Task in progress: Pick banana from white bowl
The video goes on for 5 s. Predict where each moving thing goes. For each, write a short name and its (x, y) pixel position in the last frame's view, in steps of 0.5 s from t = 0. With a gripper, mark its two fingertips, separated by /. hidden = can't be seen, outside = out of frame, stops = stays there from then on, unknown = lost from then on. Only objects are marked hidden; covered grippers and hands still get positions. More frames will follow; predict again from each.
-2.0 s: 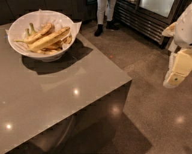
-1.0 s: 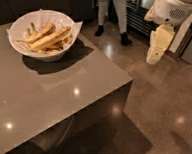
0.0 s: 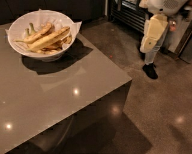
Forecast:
robot gripper with cream fingers: (144, 51)/(140, 5) (133, 40)/(130, 1) (123, 34)/(119, 0) (113, 31)/(109, 0) (104, 29)/(100, 0) (95, 28)/(91, 0) (86, 27)/(81, 0) (83, 28)/(77, 0) (76, 32)/(69, 0) (69, 33)/(60, 8) (62, 33)/(51, 16)

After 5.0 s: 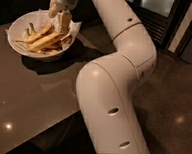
robot gripper with cream fingers: (62, 33)/(51, 16) (61, 36)/(49, 18) (59, 38)/(49, 22) (59, 39)/(51, 28) (60, 41)/(53, 30) (61, 42)/(55, 31) (62, 41)/(56, 32) (61, 42)/(56, 32) (61, 41)/(55, 31) (60, 39)/(55, 29) (59, 37)/(54, 27)

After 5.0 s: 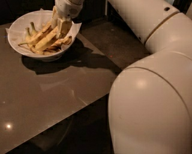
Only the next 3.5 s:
large yellow banana: (50, 38) (49, 37) (44, 34) (42, 34) (41, 35) (42, 36) (47, 37) (48, 38)
robot gripper with cream fingers: (59, 37)/(54, 27) (58, 36)/(53, 26) (54, 33)/(48, 22) (52, 34)/(46, 22) (51, 35)/(45, 22) (53, 36)/(47, 22) (58, 39)/(53, 23) (59, 42)/(55, 24)

